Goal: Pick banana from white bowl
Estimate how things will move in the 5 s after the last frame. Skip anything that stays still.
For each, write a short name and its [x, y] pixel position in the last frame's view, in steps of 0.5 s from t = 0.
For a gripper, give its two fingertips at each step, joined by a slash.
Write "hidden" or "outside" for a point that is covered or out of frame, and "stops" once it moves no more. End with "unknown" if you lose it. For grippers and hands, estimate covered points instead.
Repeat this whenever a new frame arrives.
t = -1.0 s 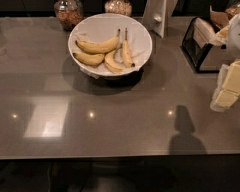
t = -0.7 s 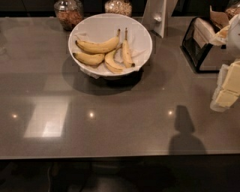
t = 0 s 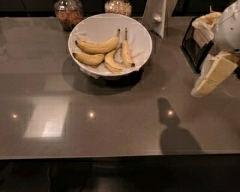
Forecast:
robot gripper: [196, 95]/[194, 24] [179, 82]/[177, 12] [162, 69]/[161, 1] [156, 66]/[157, 0] [139, 57]/[138, 0] [124, 50]/[120, 4] [113, 46]/[108, 18] [105, 46]/[99, 28] [102, 51]/[95, 34] [102, 52]/[96, 36] [104, 53]/[98, 37]

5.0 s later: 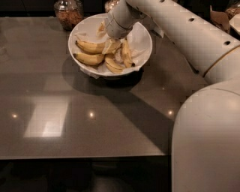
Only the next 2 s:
large yellow banana: [100, 46] [100, 47] [99, 47] [98, 43] [99, 40]
robot gripper: [104, 53]/[98, 37] [105, 54]/[99, 39] [105, 54]/[100, 41] [105, 51]/[100, 39] [108, 49]/[103, 35]

